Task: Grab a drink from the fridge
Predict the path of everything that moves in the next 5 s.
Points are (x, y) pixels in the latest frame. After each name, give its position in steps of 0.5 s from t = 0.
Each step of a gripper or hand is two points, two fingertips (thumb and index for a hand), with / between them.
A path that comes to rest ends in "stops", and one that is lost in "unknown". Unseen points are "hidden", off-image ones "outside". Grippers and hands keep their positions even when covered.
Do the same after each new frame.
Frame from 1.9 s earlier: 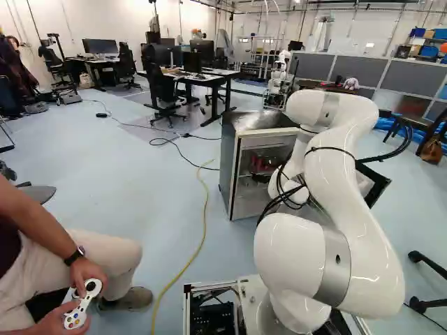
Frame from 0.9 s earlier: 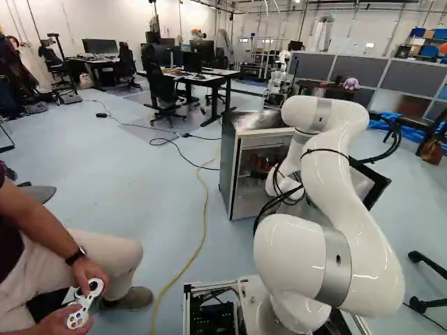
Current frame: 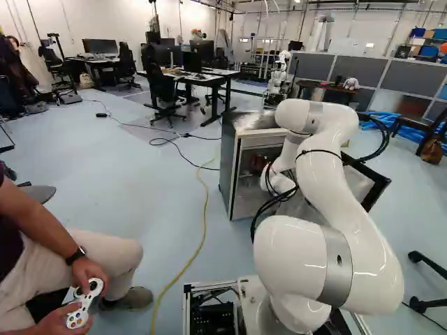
hand on the right: (87, 292)/(105, 287) (85, 293)/(105, 287) (84, 294)/(105, 287) (83, 295)/(105, 287) (89, 287)/(104, 290) (89, 285)/(104, 291) (90, 287)/(104, 291) (84, 292)/(106, 290) (92, 289)/(107, 288) (95, 286)/(108, 287) (96, 285)/(108, 287)
robot's right gripper: (254, 169)/(274, 170) (251, 168)/(270, 168) (248, 166)/(267, 166) (247, 164)/(266, 163) (248, 163)/(266, 163) (250, 163)/(264, 162) (250, 163)/(263, 162) (251, 162)/(262, 162) (255, 163)/(262, 163) stops

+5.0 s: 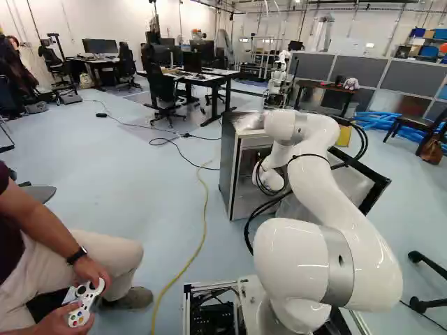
hand on the right: (96, 285)/(108, 287) (96, 285)/(108, 287) (96, 285)/(108, 287) (91, 289)/(107, 287) (86, 292)/(106, 287) stops

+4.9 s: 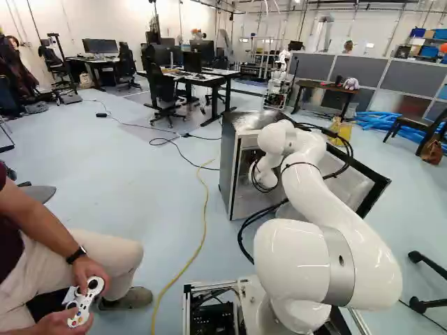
hand on the right: (84, 293)/(106, 288) (82, 293)/(106, 287) (79, 294)/(105, 287) (78, 294)/(105, 287) (77, 295)/(105, 287) stops
robot's right gripper: (251, 157)/(261, 157) (252, 157)/(259, 157) (253, 157)/(259, 157) (253, 159)/(259, 159) (254, 162)/(261, 163) (256, 165)/(262, 165) (258, 164)/(265, 165) (261, 164)/(268, 164) (263, 165)/(271, 165) stops

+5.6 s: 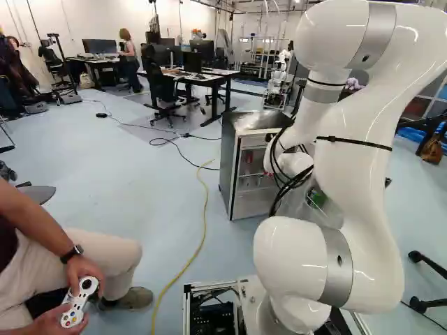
red soda can: (269, 168) (269, 166) (270, 165) (270, 162) (272, 159) (273, 155) (274, 151) (275, 146) (276, 140) (276, 134) (274, 131)
robot's right gripper: (267, 163)/(275, 164) (268, 162)/(277, 162) (269, 160)/(278, 160) (270, 156)/(278, 157) (271, 152)/(279, 153) (271, 149)/(280, 149) (272, 145)/(281, 145) (273, 140)/(282, 140) (273, 134)/(282, 134) (273, 129)/(282, 128) (271, 127)/(280, 126)

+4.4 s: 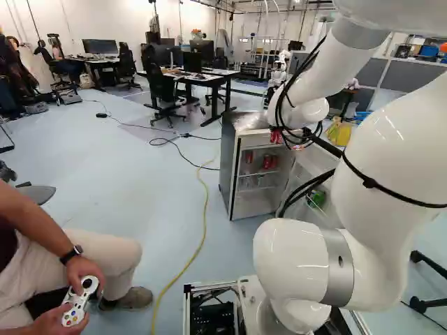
red soda can: (276, 135) (275, 132) (273, 129) (272, 126) (270, 124) (269, 123) (268, 121) stops
robot's right gripper: (273, 129)/(282, 129) (271, 127)/(280, 127) (270, 125)/(279, 124) (269, 121)/(278, 121) (267, 120)/(276, 119) (266, 118)/(274, 118) (265, 117)/(273, 116) (264, 116)/(272, 115) stops

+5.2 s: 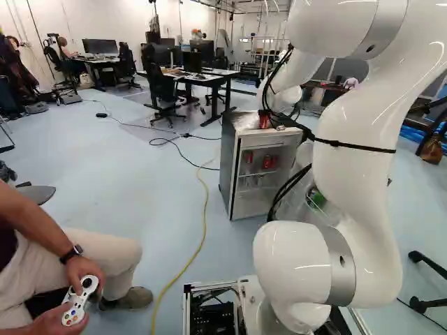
hand on the left: (72, 304)/(87, 314) (73, 311)/(88, 314) (71, 320)/(89, 315) (72, 319)/(88, 315) (73, 319)/(88, 315) (73, 316)/(88, 315) (75, 308)/(88, 315) stops
hand on the right: (78, 292)/(101, 289) (78, 293)/(101, 289) (77, 293)/(100, 289) (75, 293)/(100, 290) (72, 293)/(100, 290) (71, 294)/(101, 290) (71, 295)/(101, 290) (71, 299)/(101, 289) stops
robot's right gripper: (261, 115)/(269, 115) (261, 116)/(268, 115) (258, 116)/(272, 115) (254, 116)/(277, 114) (254, 117)/(277, 115) (255, 120)/(279, 118) (256, 123)/(282, 121) (264, 125)/(292, 123) (277, 124)/(307, 124) (290, 123)/(321, 123) (301, 123)/(334, 125)

